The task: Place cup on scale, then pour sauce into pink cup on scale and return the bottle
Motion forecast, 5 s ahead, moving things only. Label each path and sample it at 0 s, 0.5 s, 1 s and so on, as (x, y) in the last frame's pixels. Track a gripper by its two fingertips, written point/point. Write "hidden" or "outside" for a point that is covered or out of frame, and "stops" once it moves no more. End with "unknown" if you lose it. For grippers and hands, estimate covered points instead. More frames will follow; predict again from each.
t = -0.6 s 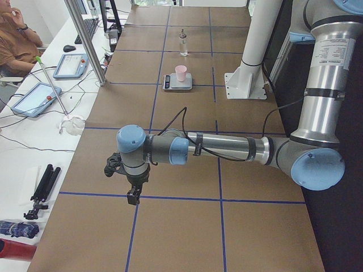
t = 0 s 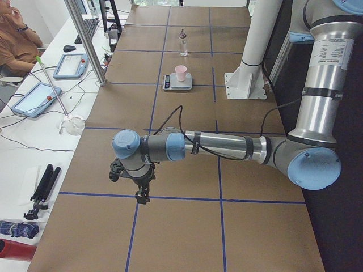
robot's left gripper: (148, 201)/(153, 180) (148, 205)/(154, 185) (144, 201)/(151, 181) (140, 199)/(148, 179) (139, 197)/(147, 178) (140, 199)/(148, 179) stops

